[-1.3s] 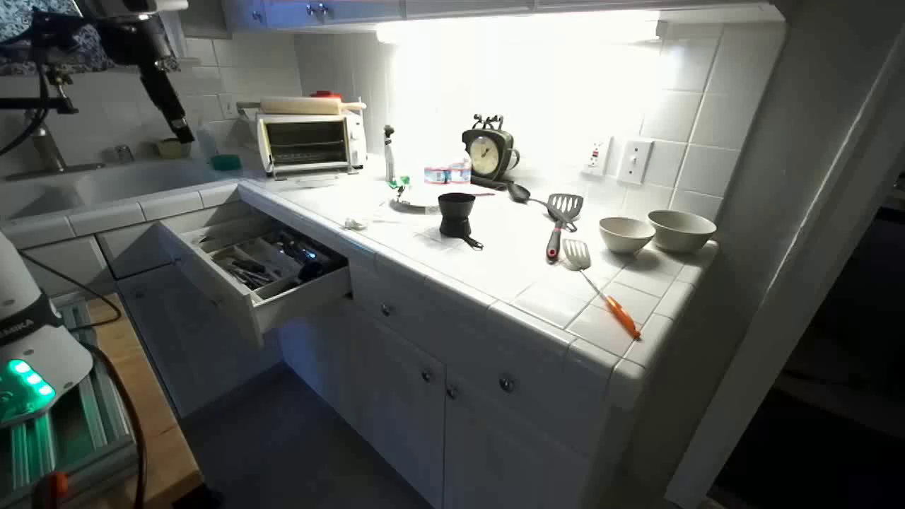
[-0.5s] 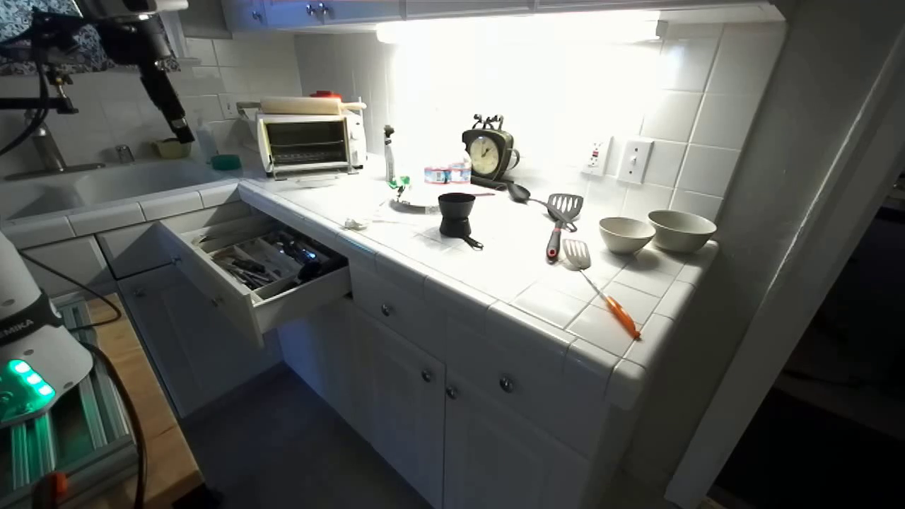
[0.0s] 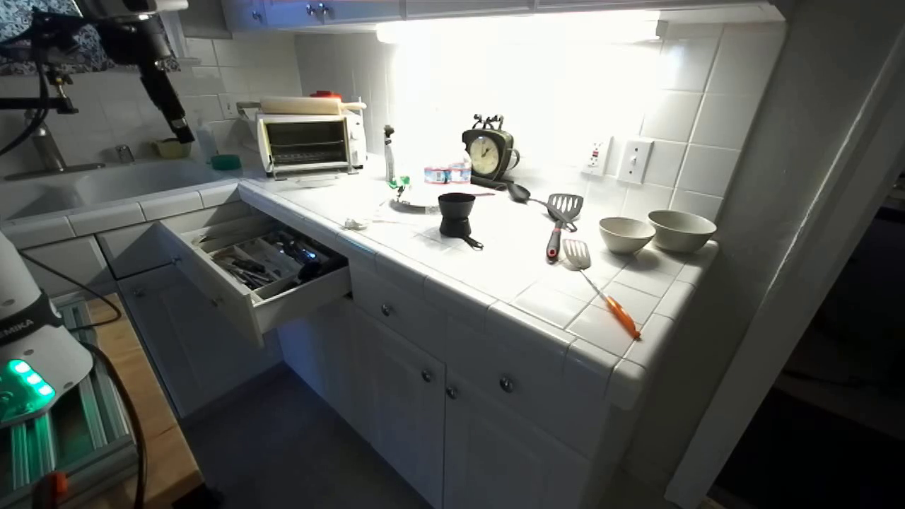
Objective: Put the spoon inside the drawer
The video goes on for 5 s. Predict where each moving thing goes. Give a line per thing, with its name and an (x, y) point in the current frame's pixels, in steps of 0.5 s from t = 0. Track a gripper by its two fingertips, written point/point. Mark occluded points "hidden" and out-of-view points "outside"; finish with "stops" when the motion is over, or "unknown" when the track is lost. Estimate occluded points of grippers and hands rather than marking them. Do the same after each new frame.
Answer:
gripper: (189, 141)/(183, 132) (213, 143)/(210, 130) (257, 149)/(243, 132) (255, 159)/(231, 139) (255, 159)/(232, 139) (255, 159)/(232, 139) (255, 159)/(232, 139) (259, 158)/(236, 138) (272, 163)/(251, 146) (274, 179)/(251, 163) (290, 183)/(264, 170)

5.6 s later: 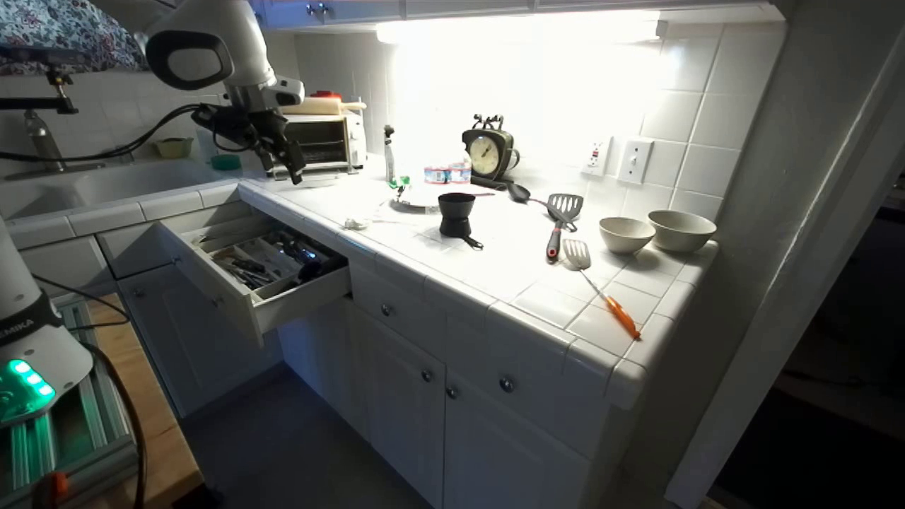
gripper: (298, 183)/(272, 170) (324, 185)/(299, 175) (343, 189)/(315, 183) (357, 192)/(329, 187) (357, 191)/(330, 187) (358, 191)/(330, 187) (368, 192)/(343, 188) (378, 193)/(353, 191) (384, 197)/(359, 195) (389, 201)/(364, 199) (392, 203)/(368, 200)

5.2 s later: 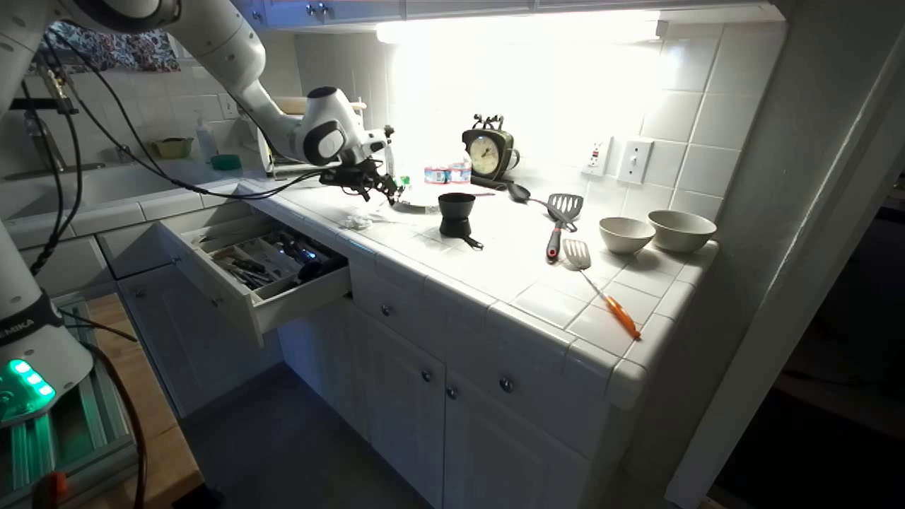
gripper: (392, 203)/(369, 200) (389, 204)/(378, 203) (387, 204)/(384, 203) (383, 200)/(380, 200) (371, 188)/(368, 188) (374, 191)/(365, 192) (380, 194)/(357, 195) (387, 194)/(361, 195) (390, 195)/(365, 195) (386, 197)/(373, 197) (381, 197)/(380, 197)

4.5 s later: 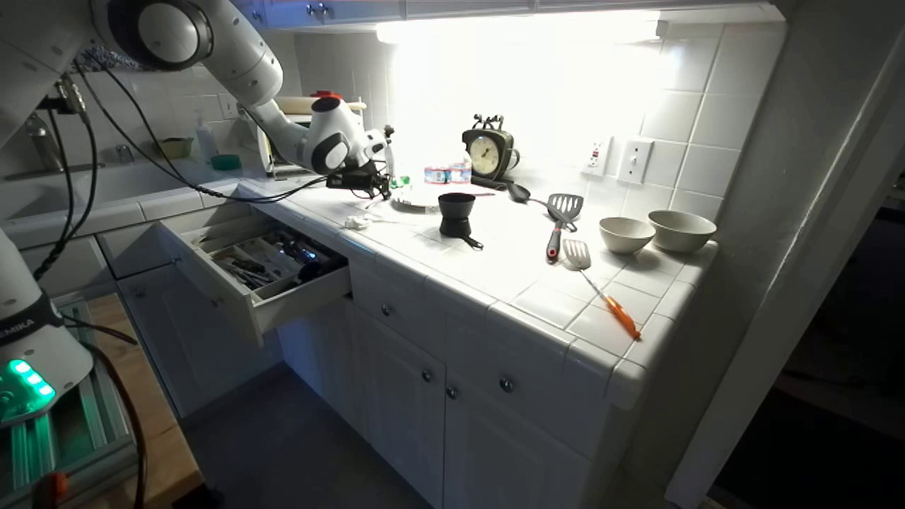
small metal spoon: (383, 198) (381, 198) (378, 198) (370, 199) (360, 201) (343, 202) (325, 199) (303, 201) (286, 208) (277, 216) (275, 224)
gripper: (386, 197)/(374, 197) (381, 197)/(380, 197) (380, 197)/(379, 197) (376, 198)/(375, 198) (363, 198)/(361, 198) (347, 198)/(345, 199) (327, 198)/(325, 198) (304, 202)/(302, 202) (288, 210)/(285, 210) (279, 216)/(277, 216) (277, 221)/(275, 222)

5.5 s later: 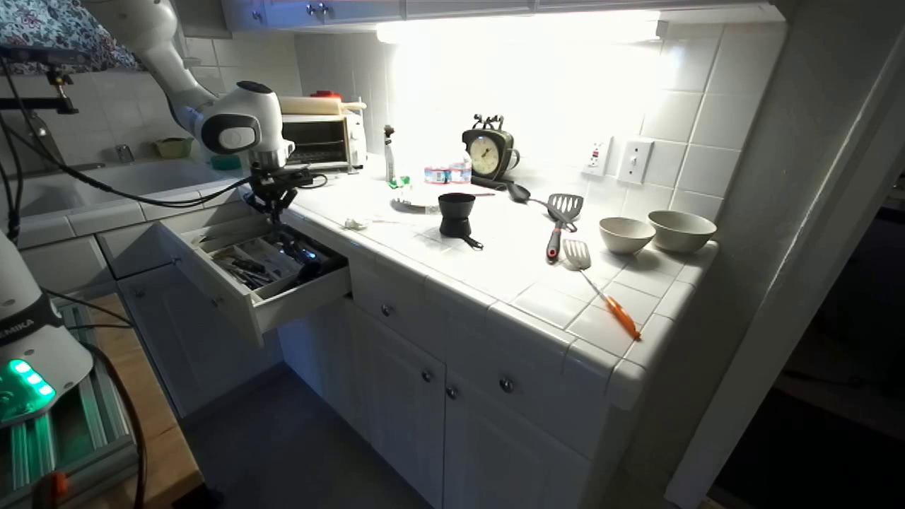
small metal spoon: (274, 225) (274, 225) (270, 226) (269, 231) (270, 234) (272, 236) (274, 237) stops
gripper: (277, 221)/(275, 222) (277, 221)/(274, 222) (273, 220)/(270, 220) (272, 226)/(269, 227) (273, 233)/(271, 234) (279, 234)/(277, 235) (280, 235)/(279, 236) (279, 237)/(278, 238) stops

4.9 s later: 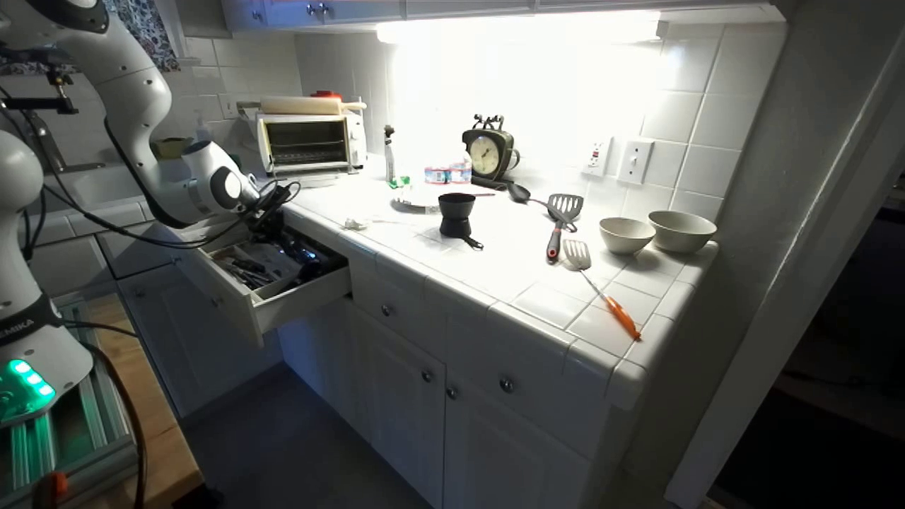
gripper: (282, 242)/(281, 244) (283, 244)/(282, 246) (285, 245)/(283, 246) (285, 245)/(284, 247) (287, 244)/(282, 250) (288, 243)/(273, 260) (287, 242)/(267, 262) (285, 236)/(263, 255) (283, 227)/(256, 242) (286, 219)/(257, 224) (276, 199)/(247, 199)

